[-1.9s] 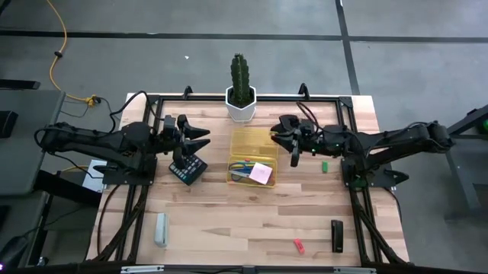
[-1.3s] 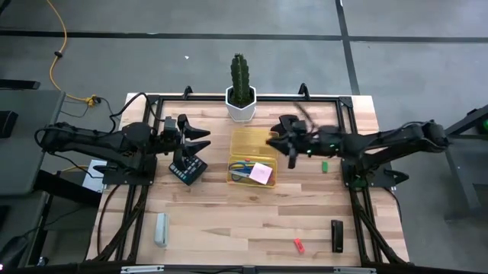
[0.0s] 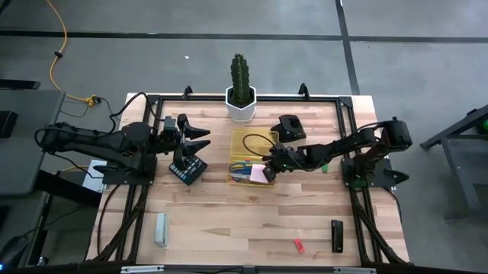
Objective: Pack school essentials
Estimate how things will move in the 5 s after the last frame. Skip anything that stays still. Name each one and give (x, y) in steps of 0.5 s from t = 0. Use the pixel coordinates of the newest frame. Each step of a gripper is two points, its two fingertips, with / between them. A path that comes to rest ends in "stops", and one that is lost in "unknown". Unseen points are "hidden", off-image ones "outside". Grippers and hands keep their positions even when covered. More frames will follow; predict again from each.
small green eraser: (325, 167) (325, 167) (325, 167) (325, 167) (325, 167) (325, 167) (325, 167) (325, 167) (325, 167) hidden (266, 129)
robot's right gripper: (265, 165)/(266, 165) (264, 164)/(268, 161) (272, 136)/(273, 131) (279, 134)/(279, 126) (279, 136)/(279, 128) (307, 154)/(314, 152) (318, 163)/(325, 162) (320, 168)/(327, 169) (321, 167)/(326, 168) (295, 152)/(297, 152) (266, 131)/(267, 130)

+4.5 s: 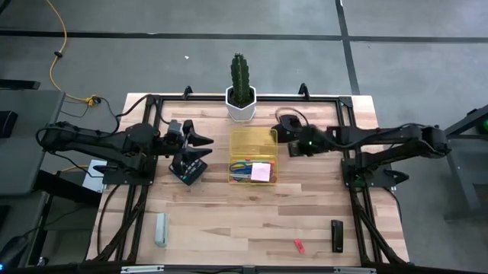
small green eraser: hidden (266, 129) (262, 132) (258, 136) (248, 147) hidden hidden (256, 160) stops
robot's right gripper: (295, 152)/(297, 152) (266, 131)/(267, 130) (266, 132)/(266, 131) (264, 134)/(264, 132) (248, 148)/(249, 146) (249, 160)/(250, 158) (256, 159)/(257, 158) (255, 158)/(258, 150) (262, 152)/(265, 144) (269, 151)/(270, 143) (269, 151)/(270, 142)

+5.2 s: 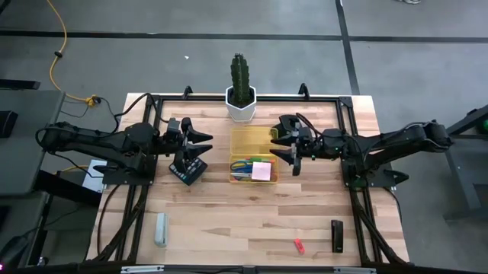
small red eraser: (299, 246) (299, 246) (299, 246) (299, 246) (299, 246) (299, 246) hidden hidden hidden hidden (276, 179)
robot's right gripper: (269, 150)/(270, 142) (276, 175)/(279, 169) (295, 230)/(302, 226) (296, 247)/(304, 244) (299, 242)/(307, 239) (302, 233)/(311, 231) (300, 243)/(309, 243) (299, 245)/(308, 245) (301, 239)/(306, 240) (307, 228)/(310, 228) (273, 182)/(275, 180)

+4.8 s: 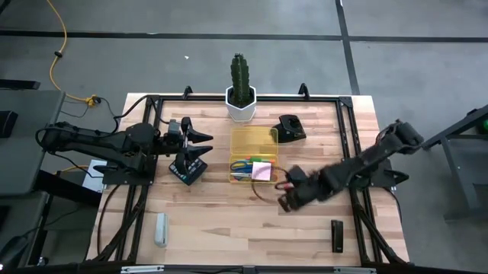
small red eraser: (287, 188) (254, 160) (234, 144) (238, 155) (238, 164) stops
robot's left gripper: (213, 139)/(213, 147) (213, 140)/(213, 147) (213, 140)/(213, 147) (213, 140)/(213, 147) (213, 140)/(213, 147) (213, 140)/(213, 147) (213, 140)/(213, 148) (213, 139)/(213, 146) (213, 138)/(213, 146) (201, 130)/(201, 132) (201, 143)/(201, 143)
robot's right gripper: (290, 195)/(292, 193) (242, 160)/(243, 158) (233, 147)/(233, 144) (238, 158)/(239, 156) (239, 168)/(240, 166) (236, 168)/(241, 162) (261, 165)/(265, 155) (272, 145)/(272, 133) stops

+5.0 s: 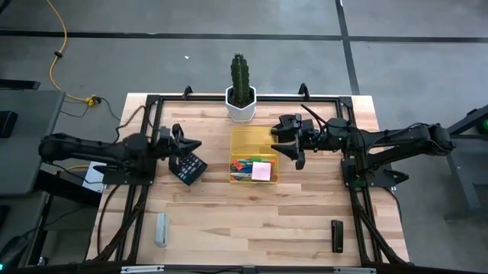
robot's left gripper: (201, 143)/(201, 143) (196, 153)/(196, 153) stops
robot's right gripper: (271, 146)/(271, 133) (271, 145)/(271, 134) (271, 146)/(270, 137) (274, 151)/(273, 143) (306, 162)/(305, 162) (310, 159)/(310, 159) (306, 156)/(306, 156) stops

